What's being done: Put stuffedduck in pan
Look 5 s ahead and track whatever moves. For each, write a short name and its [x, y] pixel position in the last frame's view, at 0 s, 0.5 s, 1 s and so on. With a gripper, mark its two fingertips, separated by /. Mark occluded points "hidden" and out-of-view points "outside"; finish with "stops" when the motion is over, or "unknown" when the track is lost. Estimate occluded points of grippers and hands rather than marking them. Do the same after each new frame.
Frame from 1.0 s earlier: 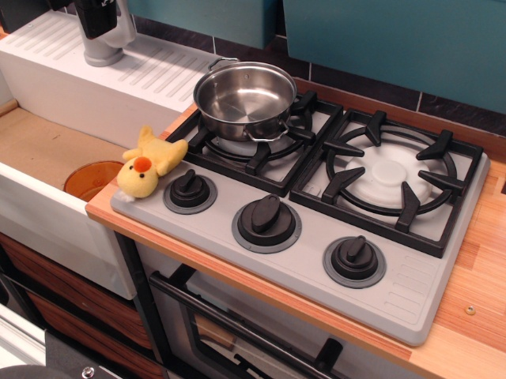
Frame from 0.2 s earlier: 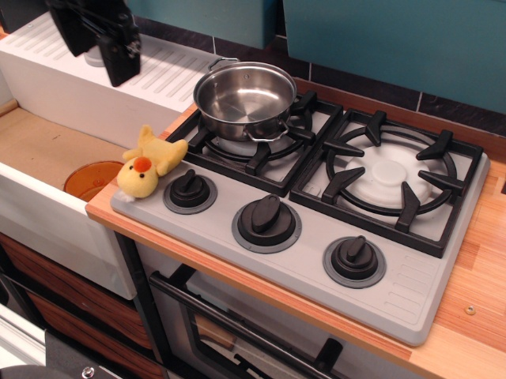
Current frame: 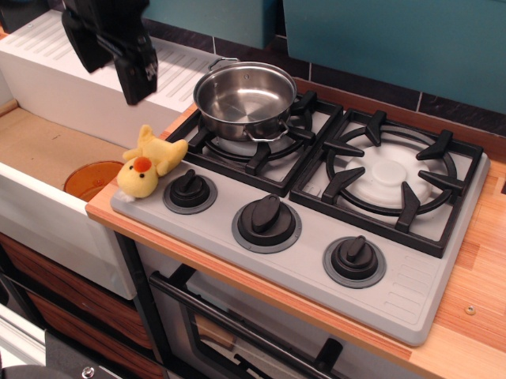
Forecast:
yellow stuffed duck: [149, 163] [149, 163] [149, 163] [143, 157] [145, 152] [128, 114] [103, 50] [166, 4] [217, 8] [236, 52] [255, 96]
black robot gripper: [95, 69]/[139, 100] [106, 100]/[154, 134] [129, 133]/[175, 167] [114, 150]/[162, 186] [113, 144]/[157, 173] [104, 107]/[141, 136] [87, 46]/[119, 72] [153, 1]/[181, 20] [206, 6]/[231, 27] [210, 11]/[242, 35] [213, 17]/[253, 43]

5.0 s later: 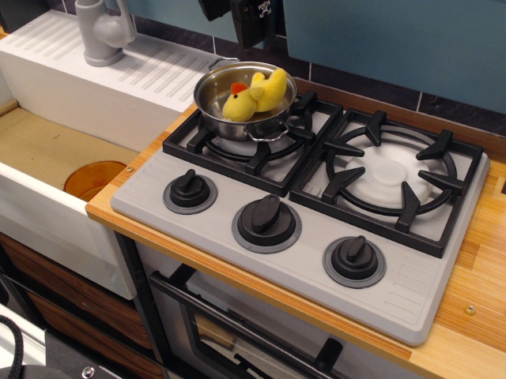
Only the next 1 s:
black robot gripper: [213, 17]/[253, 43] [210, 16]/[249, 44] [195, 21]/[232, 52]

